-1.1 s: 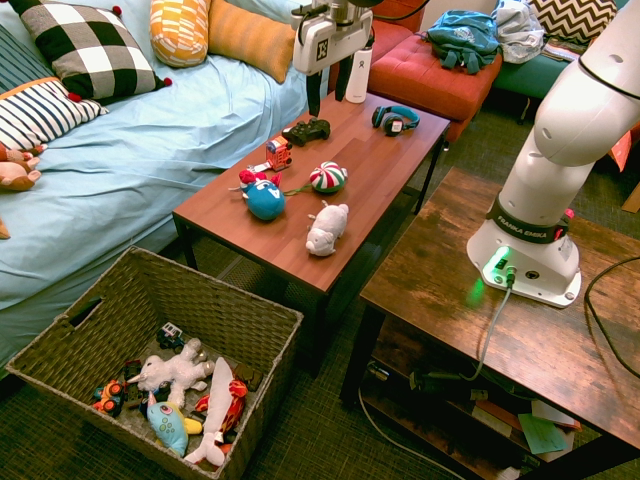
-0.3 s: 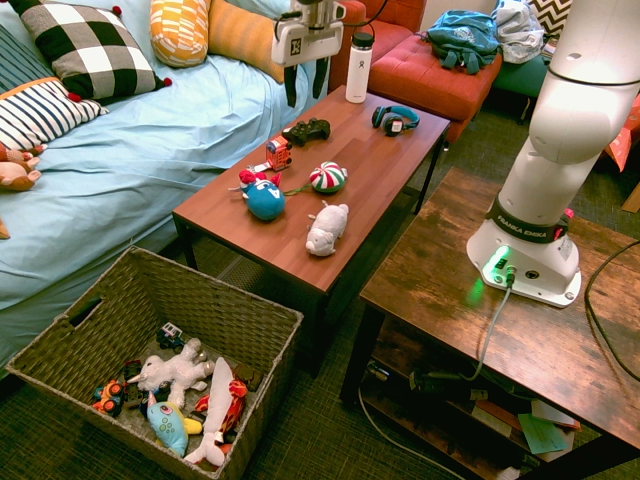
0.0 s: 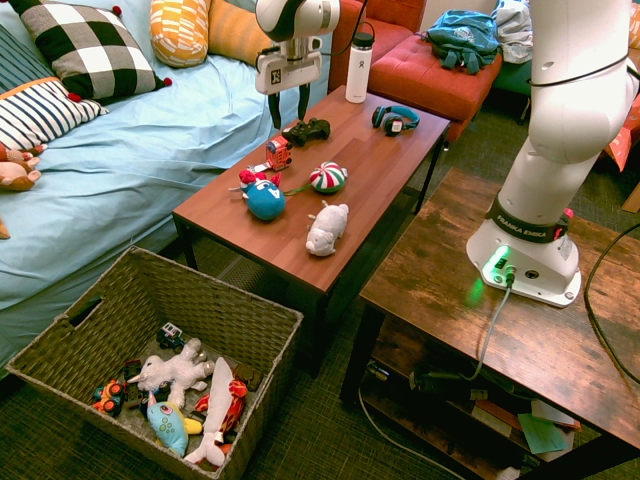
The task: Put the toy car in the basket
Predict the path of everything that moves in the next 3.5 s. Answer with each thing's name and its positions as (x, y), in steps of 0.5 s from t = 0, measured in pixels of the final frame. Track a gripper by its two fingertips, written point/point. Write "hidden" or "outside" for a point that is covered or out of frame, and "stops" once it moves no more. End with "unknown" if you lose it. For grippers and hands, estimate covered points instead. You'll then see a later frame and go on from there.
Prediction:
red toy fire truck: (277, 155) (277, 155) (277, 155) (277, 155) (276, 150) (260, 129) (239, 250) (208, 270)
robot gripper: (278, 128)/(301, 119) (272, 142)/(295, 131) (267, 154)/(289, 142) (266, 155)/(285, 142) (265, 151)/(283, 138) (249, 131)/(266, 116) (227, 259)/(242, 235) (195, 282)/(210, 256)

